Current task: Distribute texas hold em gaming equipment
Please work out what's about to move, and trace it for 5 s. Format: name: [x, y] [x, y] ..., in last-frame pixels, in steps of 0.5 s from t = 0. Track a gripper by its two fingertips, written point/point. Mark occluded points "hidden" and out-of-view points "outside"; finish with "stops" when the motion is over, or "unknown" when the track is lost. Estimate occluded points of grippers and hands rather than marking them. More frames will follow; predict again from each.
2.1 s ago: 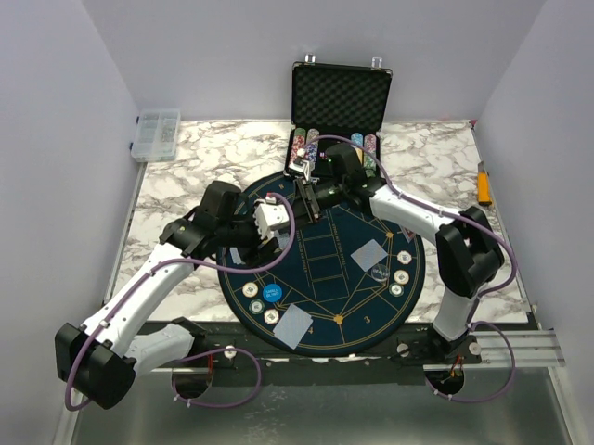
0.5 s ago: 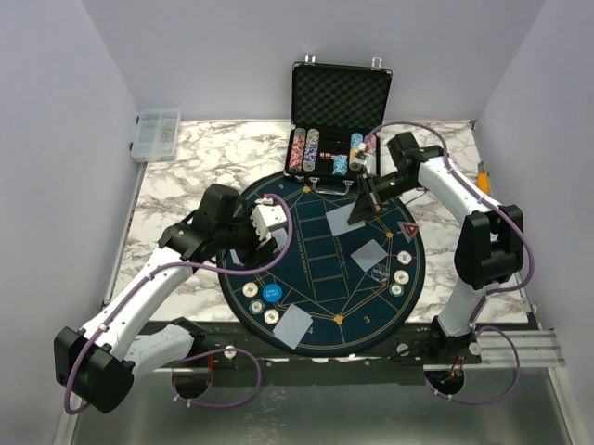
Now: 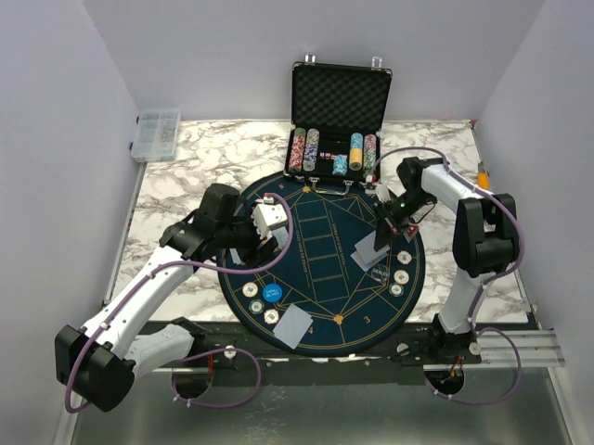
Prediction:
playing card with black pips: [276, 237] [276, 237] [276, 237] [277, 237] [279, 237] [280, 236] [283, 234] [289, 230] [300, 218] [314, 201] [329, 197]
deck of blue-backed cards: [275, 238] [275, 238] [276, 238] [276, 238] [278, 238] [278, 237] [278, 237] [277, 237] [271, 233] [261, 225] [254, 220]
left gripper: [277, 241]/[275, 248] [277, 241]/[275, 248] [277, 241]/[276, 248] [278, 241]/[276, 248] [280, 240]/[278, 247] [280, 239]/[278, 246] [280, 239]/[278, 245] [278, 239]/[276, 246] [272, 237]/[270, 244] [264, 229]/[261, 236] [257, 225]/[254, 231]
right gripper: [375, 247]/[377, 249] [375, 245]/[382, 246] [375, 243]/[387, 243] [342, 204]/[350, 209] [296, 207]/[302, 215] [287, 219]/[292, 228] [288, 223]/[291, 229] [291, 223]/[293, 226] [302, 215]/[303, 218] [317, 199]/[319, 201] [331, 196]/[333, 197]

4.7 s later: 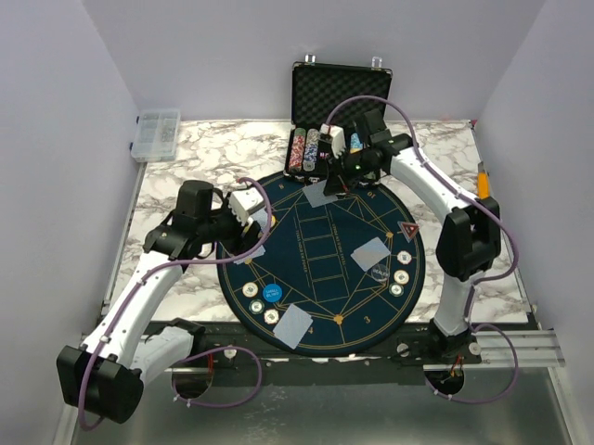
playing card with black pips: [320, 194] [335, 199] [331, 201] [326, 202] [331, 202] [333, 200] [329, 199] [324, 201] [325, 202] [326, 202] [322, 205]
right gripper: [324, 193]/[326, 195] [336, 197]/[339, 198] [331, 198]/[333, 199] [324, 198]/[327, 199] [329, 198]/[332, 199] [332, 197]/[334, 198] [328, 199]/[331, 199] [322, 202]/[326, 201] [318, 202]/[328, 198] [313, 202]/[330, 195] [310, 207]/[326, 200]

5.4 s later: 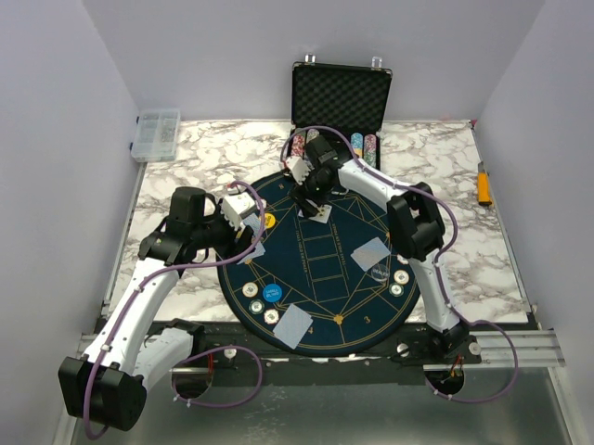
playing card with red pips: [250, 223] [250, 223] [256, 227] [267, 234] [273, 233] [281, 221] [305, 205] [350, 204] [344, 212] [333, 219] [324, 224]
deck of blue-backed cards: [250, 224] [250, 224] [255, 228] [266, 235] [269, 235] [269, 233] [265, 229] [262, 226] [261, 228] stops
left gripper: [251, 228]/[250, 235] [251, 228]/[250, 235] [254, 233]/[253, 240] [266, 238]/[264, 244] [270, 237]/[268, 244] [269, 236]/[267, 242] [265, 232]/[263, 239] [262, 230]/[260, 236] [261, 232]/[259, 239] stops
right gripper: [305, 215]/[319, 211] [304, 218]/[319, 213] [299, 190]/[317, 196] [279, 205]/[290, 208] [279, 219]/[286, 225] [284, 218]/[286, 221] [307, 206]/[309, 209] [351, 204]/[354, 206] [344, 212]/[347, 213] [331, 220]/[334, 220] [319, 227]/[326, 225]

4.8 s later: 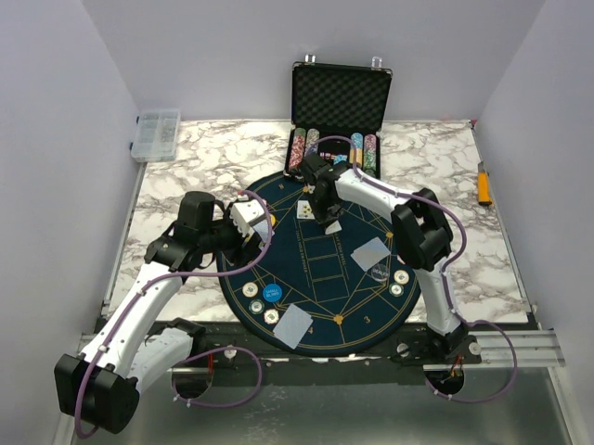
playing card with black pips: [261, 231] [261, 231] [262, 233] [273, 234] [277, 232] [279, 231] [279, 230] [288, 214] [328, 208] hidden hidden
deck of blue-backed cards: [260, 232] [260, 232] [261, 234] [271, 235] [274, 234] [274, 233] [275, 233] [274, 233] [272, 229] [270, 228] [267, 229]
left gripper: [260, 236]/[258, 243] [260, 237]/[258, 243] [261, 238]/[259, 245] [272, 240]/[270, 246] [276, 237]/[274, 243] [277, 236]/[275, 243] [278, 235]/[276, 242] [276, 235]/[274, 242] [273, 232]/[271, 238] [270, 231]/[269, 237] [267, 232]/[266, 239]
right gripper: [324, 225]/[327, 224] [312, 229]/[325, 225] [302, 226]/[321, 221] [294, 219]/[303, 224] [286, 222]/[291, 230] [286, 225]/[289, 230] [287, 225]/[289, 229] [294, 220]/[296, 223] [335, 212]/[337, 215] [350, 226]/[353, 227] [343, 239]/[345, 239]

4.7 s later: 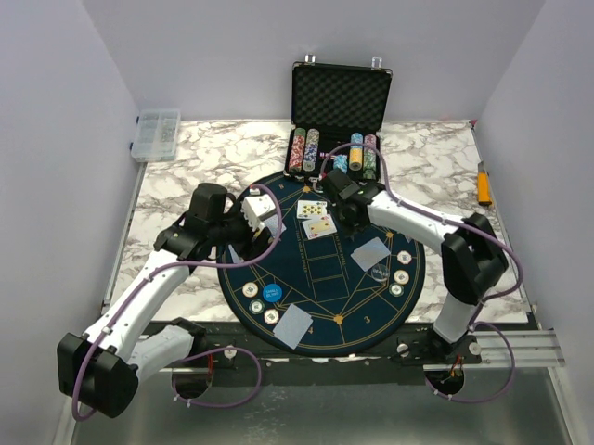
playing card with black pips: hidden [333, 244] [329, 243] [322, 243] stops
blue-backed playing card: [271, 227] [268, 229] [267, 230] [267, 232] [273, 235] [281, 236] [289, 232] [296, 228] [317, 228] [330, 257] [326, 265]
deck of blue-backed cards: [268, 228] [266, 230] [265, 231] [266, 232] [271, 236] [276, 238] [276, 238] [276, 239] [275, 240] [271, 238] [269, 240]
left gripper: [269, 231]/[267, 237] [266, 233]/[264, 240] [265, 235]/[263, 241] [266, 236]/[264, 243] [272, 240]/[270, 246] [278, 241]/[276, 248] [278, 241]/[276, 248] [277, 241]/[275, 248] [275, 243]/[273, 249] [271, 241]/[269, 248] [270, 244]/[268, 250]
right gripper: [349, 235]/[352, 235] [337, 242]/[340, 242] [323, 247]/[332, 244] [308, 243]/[325, 238] [296, 221]/[304, 226] [289, 227]/[294, 233] [293, 230]/[296, 233] [298, 231]/[300, 234] [321, 231]/[323, 234] [332, 259]/[334, 261] [328, 266]/[339, 267]

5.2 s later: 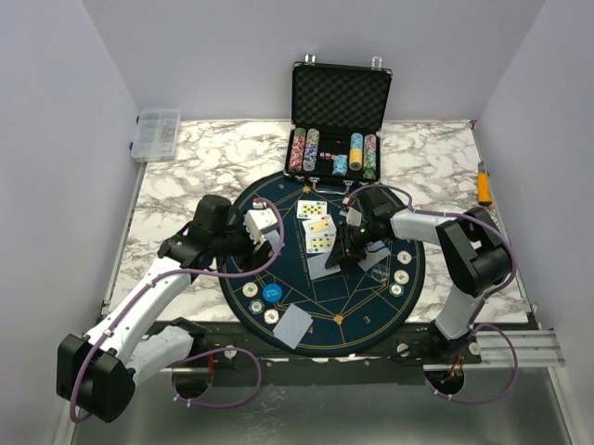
blue-backed playing card: [270, 240] [270, 242] [281, 247] [284, 246] [289, 244] [304, 245] [320, 250] [326, 281] [328, 285] stops
deck of blue-backed cards: [269, 241] [269, 243] [280, 248] [281, 248] [281, 248] [280, 247] [277, 246] [273, 245] [273, 247] [276, 247] [285, 244]
left gripper: [270, 245]/[268, 251] [270, 247]/[268, 253] [280, 251]/[279, 257] [283, 250]/[281, 256] [283, 249]/[281, 256] [281, 250]/[279, 256] [277, 250]/[275, 257] [274, 249]/[272, 255] [273, 251]/[271, 258] [276, 252]/[274, 258] [284, 248]/[282, 254]
right gripper: [326, 266]/[340, 267] [325, 253]/[348, 257] [295, 233]/[304, 238] [294, 240]/[298, 244] [296, 240]/[298, 244] [311, 242]/[313, 245] [329, 248]/[331, 251] [336, 275]/[337, 278] [337, 280]/[346, 282] [331, 268]/[348, 272] [316, 240]/[322, 243]

